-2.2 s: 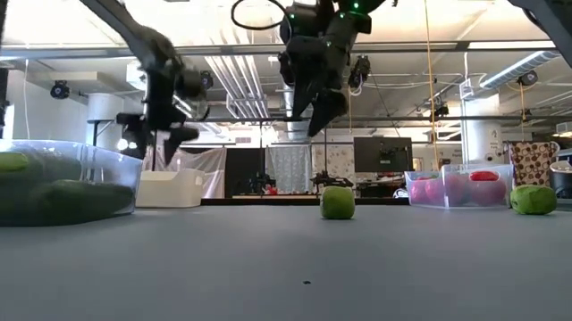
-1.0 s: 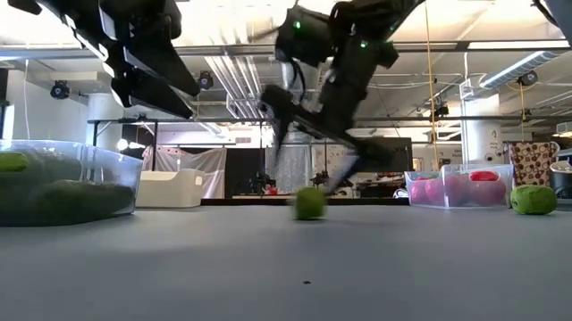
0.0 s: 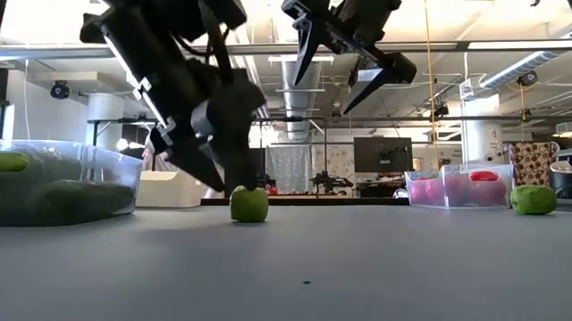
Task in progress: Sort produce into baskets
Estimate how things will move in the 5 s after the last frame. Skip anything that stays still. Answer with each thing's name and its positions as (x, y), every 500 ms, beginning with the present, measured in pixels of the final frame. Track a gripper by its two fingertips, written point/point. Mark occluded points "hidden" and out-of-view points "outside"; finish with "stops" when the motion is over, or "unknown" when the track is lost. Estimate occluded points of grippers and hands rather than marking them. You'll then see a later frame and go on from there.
green chayote: (249, 204) (250, 204) (238, 183) (191, 157) (172, 160) hidden hidden hidden hidden hidden hidden
green chayote: (534, 200) (534, 200) (534, 200) (534, 200) (534, 200) (534, 200) (534, 200) (534, 200) (534, 200) (515, 195) (420, 173)
robot's left gripper: (224, 191)/(253, 189) (237, 219)/(261, 221) (239, 182)/(245, 182) (189, 165)/(196, 167) (168, 170)/(175, 171) (152, 191)/(167, 194) (145, 159)/(167, 161) (185, 114)/(198, 109) (194, 115)/(198, 103) (174, 133)/(177, 114) (198, 110)/(205, 90)
robot's right gripper: (296, 87)/(341, 114) (299, 90)/(343, 116) (303, 92)/(345, 115) (304, 102)/(335, 119) (313, 106)/(335, 122) (314, 101)/(334, 116) (301, 85)/(320, 103) (302, 91)/(335, 109) (464, 134)/(503, 118) (517, 205)/(552, 186) (521, 214)/(546, 203)

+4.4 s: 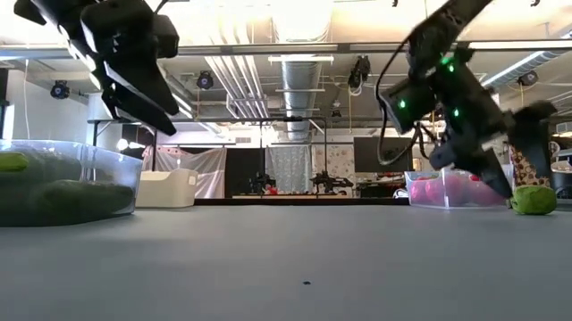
green chayote: (534, 200) (439, 178) (344, 156) (313, 158) (326, 175) (339, 193) (334, 201) (323, 203) stops
robot's left gripper: (174, 132)/(177, 114) (192, 116)/(199, 95) (182, 97)/(184, 84) (146, 76)/(142, 51) (113, 61)/(94, 21) (132, 70)/(121, 37) (191, 30)/(175, 2) (236, 94)/(228, 85) (286, 144)/(280, 139) (333, 185)/(339, 200) (326, 202)/(333, 214)
robot's right gripper: (517, 196)/(555, 175) (530, 216)/(556, 203) (340, 164)/(364, 174) (234, 170)/(257, 179) (251, 218)/(271, 215) (295, 156)/(318, 156) (301, 64)/(339, 78) outside/(421, 9) outside/(499, 0) outside/(486, 25) (385, 13)/(454, 38)

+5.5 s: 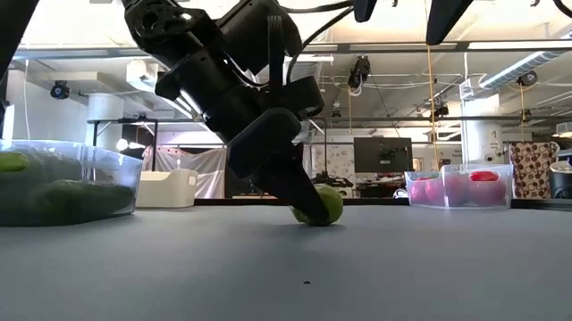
green chayote: (317, 205) (250, 183) (182, 160) (159, 162) hidden hidden hidden hidden hidden hidden hidden
pale green chayote: hidden hidden hidden hidden hidden hidden hidden hidden hidden (531, 150) (295, 186)
robot's left gripper: (322, 214)/(325, 217) (257, 142)/(260, 147) (162, 142)/(171, 146) (158, 179)/(168, 181) (163, 174)/(179, 176) (179, 132)/(184, 114) (181, 46)/(168, 9) outside (149, 9)/outside (165, 29)/outside (107, 65)/(82, 13)
robot's right gripper: (371, 24)/(437, 46) (326, 58)/(378, 68) (315, 65)/(362, 72) (304, 63)/(356, 73) (290, 53)/(347, 70) (444, 101)/(502, 96) outside outside outside (534, 159)/outside (287, 185)/(307, 190)

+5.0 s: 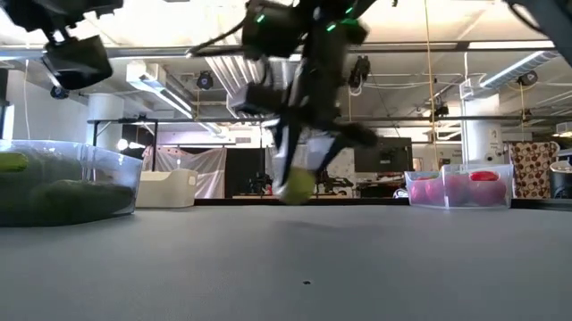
pale green chayote: (295, 186) (262, 202) (257, 202) (253, 202) (252, 202) (252, 202) (252, 202) (220, 185) (188, 167) (155, 160) hidden
robot's left gripper: (107, 65)/(82, 13) (103, 98)/(84, 56) (161, 120)/(164, 105) (217, 135)/(243, 117) (251, 147)/(286, 136) (238, 190)/(269, 186) (251, 206)/(279, 198) (246, 221)/(265, 213) (205, 144)/(218, 142) (154, 166)/(166, 169) (147, 195)/(160, 196)
robot's right gripper: (287, 185)/(307, 190) (250, 195)/(278, 200) (310, 116)/(336, 113) (336, 98)/(346, 91) (382, 51)/(392, 43) (406, 67)/(422, 59) (382, 93)/(393, 85) (381, 94)/(392, 86) (386, 108)/(399, 101) (384, 138)/(397, 130) (370, 130)/(386, 124)

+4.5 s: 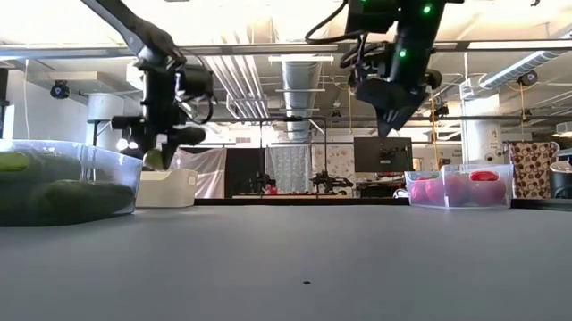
robot's left gripper: (154, 166)/(166, 169) (147, 195)/(160, 196) (137, 191)/(157, 193) (174, 130)/(193, 126) (174, 62)/(185, 39) (162, 55)/(176, 34) (199, 105)/(201, 75) (177, 106)/(175, 77) (155, 81)/(144, 49) (149, 77)/(133, 44) (152, 84)/(138, 58)
robot's right gripper: (384, 138)/(397, 130) (370, 130)/(386, 124) (371, 131)/(387, 126) (377, 122)/(380, 112) (379, 112)/(378, 102) (452, 122)/(448, 127) (449, 73)/(445, 77) (428, 14)/(423, 18) outside outside (471, 71)/(464, 75)

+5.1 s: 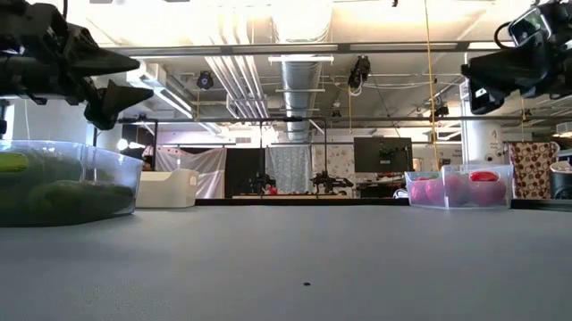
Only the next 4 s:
robot's left gripper: (151, 91)/(139, 66) (153, 104)/(140, 82) (153, 115)/(141, 96) (154, 119)/(142, 100) stops

